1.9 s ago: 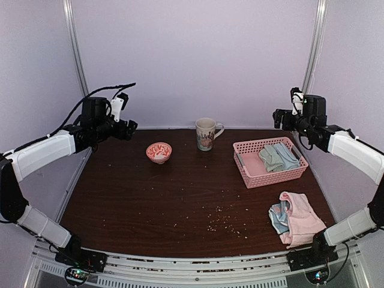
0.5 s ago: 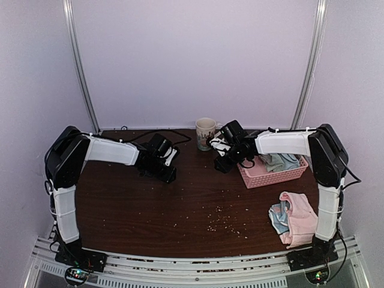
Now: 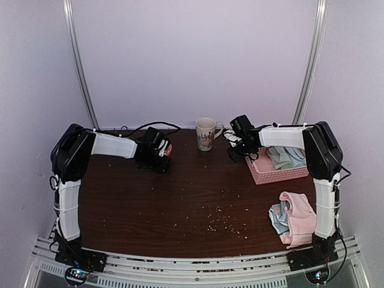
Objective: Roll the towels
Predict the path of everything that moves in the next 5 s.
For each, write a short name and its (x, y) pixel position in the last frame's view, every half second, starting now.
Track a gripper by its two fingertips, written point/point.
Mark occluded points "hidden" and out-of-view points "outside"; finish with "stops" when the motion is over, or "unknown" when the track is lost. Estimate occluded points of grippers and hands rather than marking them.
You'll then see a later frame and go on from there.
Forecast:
pink towel: (301, 220) (301, 220) (301, 220) (301, 219) (297, 172) (252, 157) (178, 178) (181, 196) (183, 203) stops
blue patterned towel: (283, 217) (283, 217) (283, 217) (283, 217) (281, 209) (280, 204) stops
robot's left gripper: (161, 166)/(169, 168) (161, 166)/(170, 169) (182, 180)/(190, 185) (183, 181)/(191, 186) (184, 174)/(192, 179) (166, 155)/(176, 159) (135, 143)/(148, 146) (166, 183)/(175, 191) (167, 225)/(173, 237) (165, 227)/(171, 239) (169, 229)/(173, 239)
robot's right gripper: (231, 157)/(237, 153) (237, 150)/(245, 142) (284, 197)/(289, 183) (291, 194)/(293, 188) (301, 138)/(302, 138) (250, 102)/(250, 102) (217, 139)/(217, 138) (233, 168)/(235, 164) (227, 188)/(231, 183) (220, 191)/(225, 186) (219, 191)/(224, 186)

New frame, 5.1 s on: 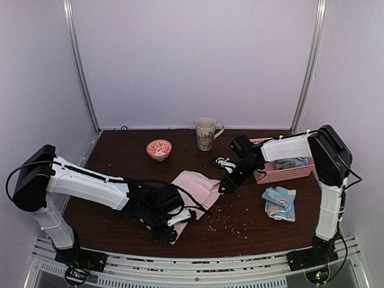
pink towel: (182, 203) (182, 203) (191, 170) (177, 152) (180, 203) (180, 204) (181, 205) (180, 205) (171, 190) (166, 149) (167, 131)
robot's left gripper: (170, 230)/(174, 241) (169, 230)/(170, 233) (146, 158)/(147, 158) (122, 133)/(122, 133) (134, 162)/(135, 162) (130, 169)/(130, 169) (129, 171)/(130, 171) (129, 173)/(129, 173) (117, 161)/(117, 162) (104, 112)/(104, 112) (88, 108)/(88, 108)
robot's right gripper: (219, 191)/(224, 187) (219, 190)/(222, 187) (221, 137)/(221, 137) (234, 135)/(234, 135) (229, 208)/(228, 200) (249, 226)/(246, 216) (245, 226)/(242, 218) (242, 223)/(241, 220) (236, 151)/(236, 150) (243, 99)/(244, 98) (259, 99)/(260, 98)

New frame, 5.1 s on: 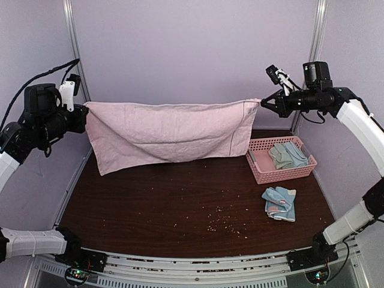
pink towel: (168, 133) (169, 170) (184, 197) (181, 196) (181, 196) (181, 196) (178, 199) (177, 201) (181, 203) stops
robot's left gripper: (87, 110)/(87, 110) (80, 121)/(81, 121) (112, 164)/(117, 165) (109, 163)/(118, 163) (119, 196)/(119, 196) (117, 220)/(117, 220) (108, 227)/(109, 227) (118, 182)/(121, 183) (119, 166)/(125, 167) (106, 162)/(121, 162) (93, 144)/(114, 144)
robot's right gripper: (262, 103)/(262, 102) (277, 140)/(277, 139) (244, 151)/(246, 150) (245, 146)/(250, 142) (243, 196)/(244, 192) (249, 206)/(249, 205) (250, 211)/(250, 209) (250, 212)/(250, 211) (260, 222)/(260, 219) (234, 184)/(235, 180) (237, 154)/(240, 151)

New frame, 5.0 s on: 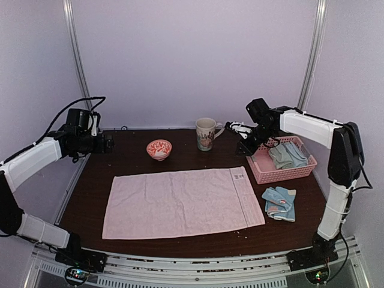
robot's left gripper: (93, 144)/(114, 144) (98, 156)/(115, 154) (108, 176)/(118, 175) (107, 178)/(118, 178) (104, 176)/(115, 176) (109, 168)/(119, 168) (109, 169)/(120, 169) (109, 169)/(120, 169) (110, 178)/(120, 178) (107, 179)/(116, 178) (111, 176)/(117, 175)
robot's right gripper: (237, 154)/(240, 151) (232, 161)/(235, 158) (230, 164)/(232, 161) (229, 165)/(230, 162) (231, 164)/(233, 161) (236, 162)/(237, 161) (237, 168)/(239, 165) (237, 168)/(240, 165) (236, 163)/(239, 160) stops

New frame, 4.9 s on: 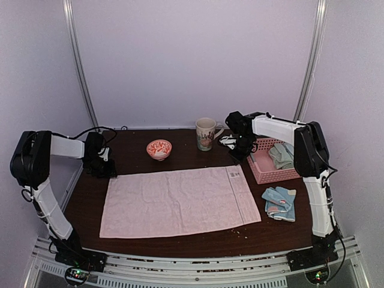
pink towel: (177, 203) (177, 203) (177, 203) (176, 202) (175, 203) (175, 203) (175, 203) (175, 192) (175, 182) (175, 185) (176, 193)
robot's left gripper: (110, 177)/(117, 176) (110, 176)/(117, 175) (110, 177)/(114, 177) (110, 176)/(111, 176) (109, 178)/(109, 178) (110, 178)/(110, 178) (110, 178)/(110, 178) (107, 160)/(108, 160) (104, 156)/(104, 156) (102, 166)/(102, 166) (101, 178)/(101, 178)
robot's right gripper: (235, 164)/(238, 161) (236, 166)/(239, 163) (236, 166)/(239, 164) (237, 164)/(240, 161) (234, 161)/(238, 158) (232, 165)/(236, 161) (233, 163)/(234, 163) (232, 147)/(233, 147) (234, 139)/(234, 139) (241, 144)/(241, 144) (246, 159)/(246, 158)

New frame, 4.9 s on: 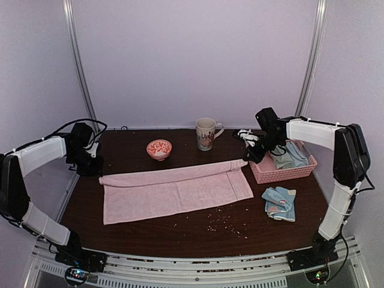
pink towel: (176, 192) (176, 195) (176, 197) (176, 197) (177, 198) (177, 200) (178, 202) (178, 202) (178, 201) (171, 195) (169, 193)
robot's left gripper: (101, 175)/(101, 175) (100, 188)/(100, 188) (101, 195)/(101, 195) (100, 197)/(100, 197) (102, 200)/(103, 200) (104, 211)/(104, 211) (102, 214)/(106, 214) (111, 193)/(111, 193) (120, 200)/(120, 200) (111, 193)/(111, 193) (105, 171)/(117, 170)
robot's right gripper: (244, 158)/(244, 158) (246, 168)/(247, 168) (247, 178)/(247, 178) (249, 180)/(249, 180) (250, 184)/(250, 183) (251, 187)/(251, 187) (254, 195)/(254, 193) (248, 183)/(249, 179) (234, 176)/(236, 173) (234, 174)/(236, 171) (230, 164)/(233, 160)

